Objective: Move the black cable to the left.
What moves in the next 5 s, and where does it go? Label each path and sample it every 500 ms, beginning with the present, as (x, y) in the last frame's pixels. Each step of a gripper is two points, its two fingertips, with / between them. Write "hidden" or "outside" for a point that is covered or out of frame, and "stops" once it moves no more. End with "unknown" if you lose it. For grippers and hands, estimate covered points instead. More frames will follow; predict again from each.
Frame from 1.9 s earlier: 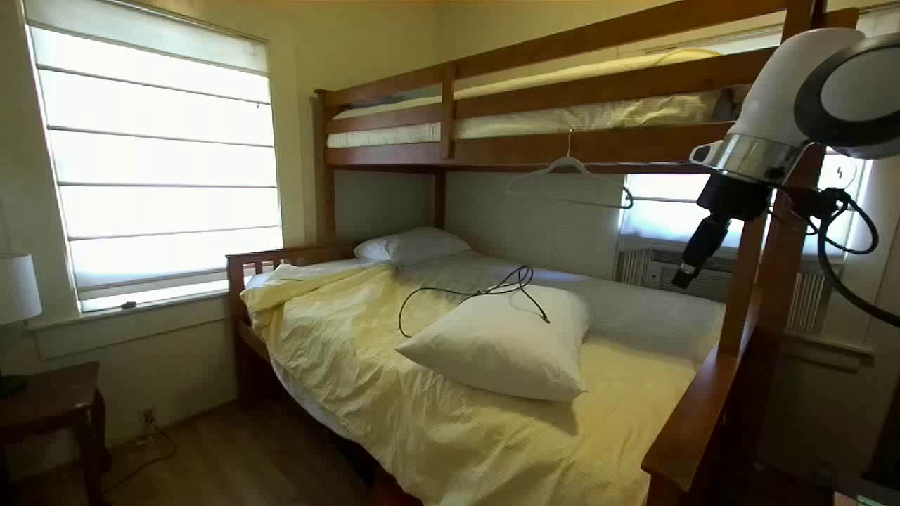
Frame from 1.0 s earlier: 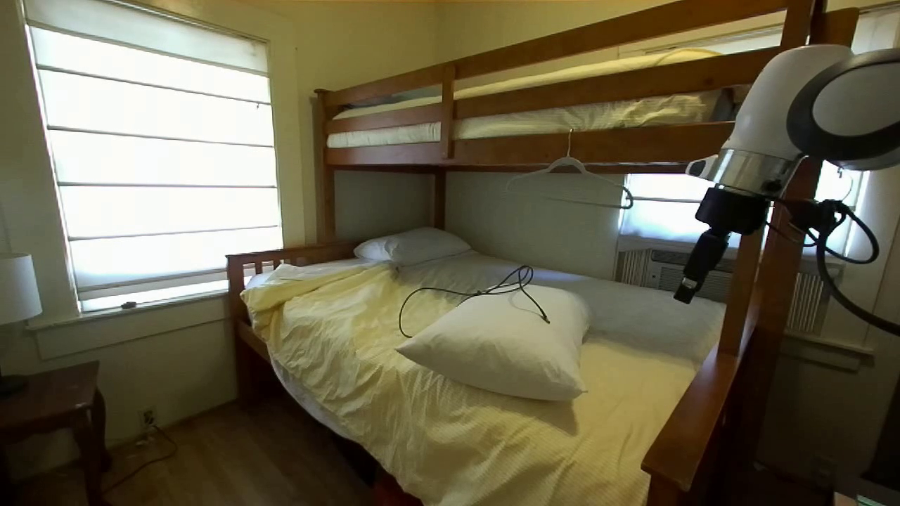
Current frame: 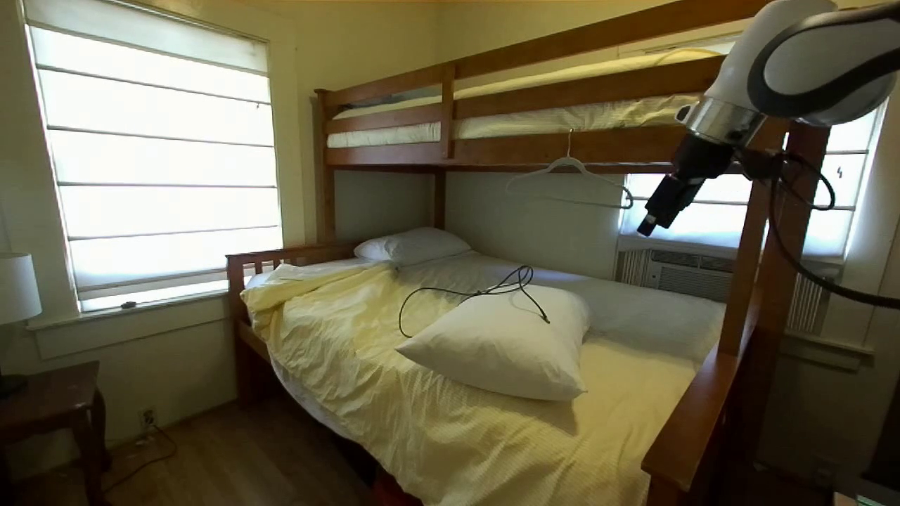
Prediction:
gripper: (661, 227)/(643, 233) (651, 198)/(629, 208) (635, 180)/(614, 191) (620, 184)/(600, 195) (622, 187)/(594, 195) (606, 180)/(576, 188) (601, 184)/(571, 193) (593, 187)/(564, 195) (592, 211)/(567, 217) (590, 213)/(566, 219) (571, 216)/(556, 225)

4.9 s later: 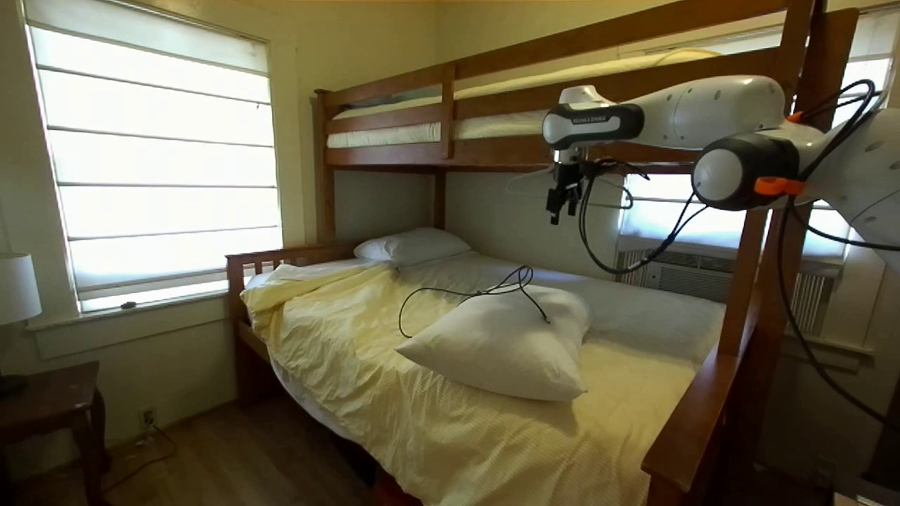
black cable: (480, 292) (480, 292) (480, 292) (480, 292) (480, 292) (483, 295) (490, 300) (495, 304) stops
gripper: (573, 215)/(557, 224) (565, 224)/(553, 234) (546, 220)/(531, 230) (527, 238)/(509, 245) (533, 261)/(512, 266) (542, 274)/(520, 278) (563, 282)/(542, 287) (570, 272)/(548, 279) (550, 243)/(526, 248) (553, 259)/(528, 263) (541, 275)/(516, 273)

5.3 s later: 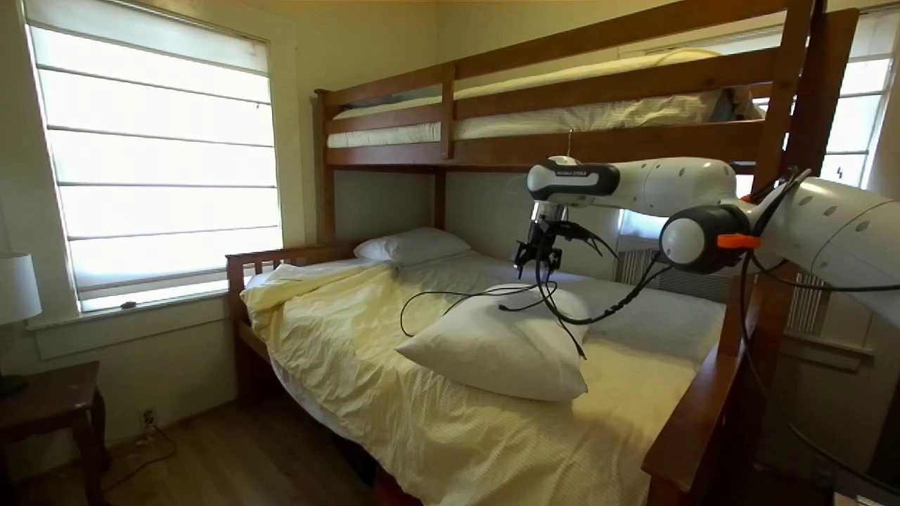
black cable: (495, 306) (495, 308) (496, 310) (496, 311) (493, 306) (488, 296) (482, 287) (478, 283) (477, 278) (476, 274) (473, 270)
gripper: (546, 283)/(520, 280) (550, 287)/(524, 285) (559, 295)/(532, 293) (555, 299)/(528, 297) (542, 291)/(528, 289) (521, 266)/(520, 266) (511, 257)/(510, 256) (502, 253)/(501, 253) (497, 239)/(497, 239) (499, 230)/(498, 229) (496, 227)/(496, 227)

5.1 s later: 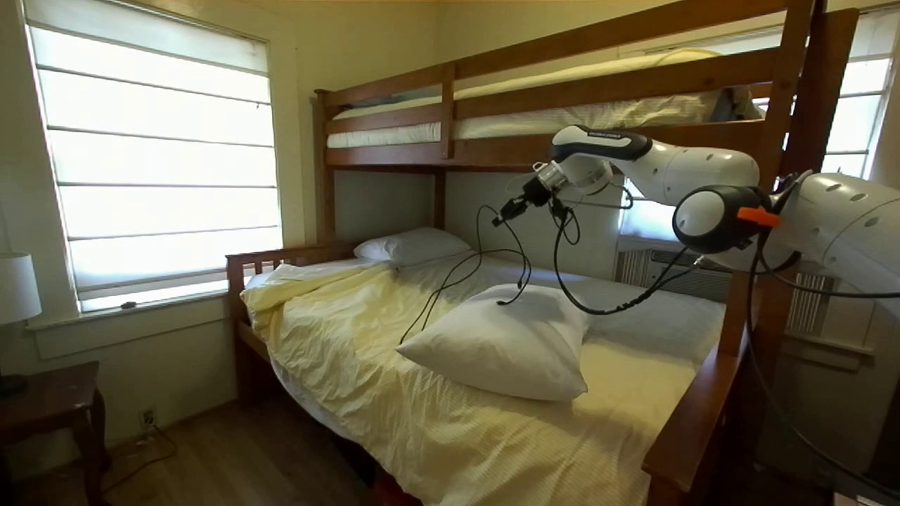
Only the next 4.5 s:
black cable: (472, 270) (472, 271) (463, 261) (467, 258) (489, 256) (507, 255) (518, 264) (520, 272) (516, 286) (513, 305)
gripper: (495, 226)/(495, 226) (495, 227)/(494, 227) (473, 203)/(473, 202) (472, 187)/(472, 186) (513, 199)/(513, 199) (528, 212)/(528, 211) (531, 227)/(531, 227) (528, 245)/(528, 245) (508, 257)/(502, 255) (517, 233)/(498, 227)

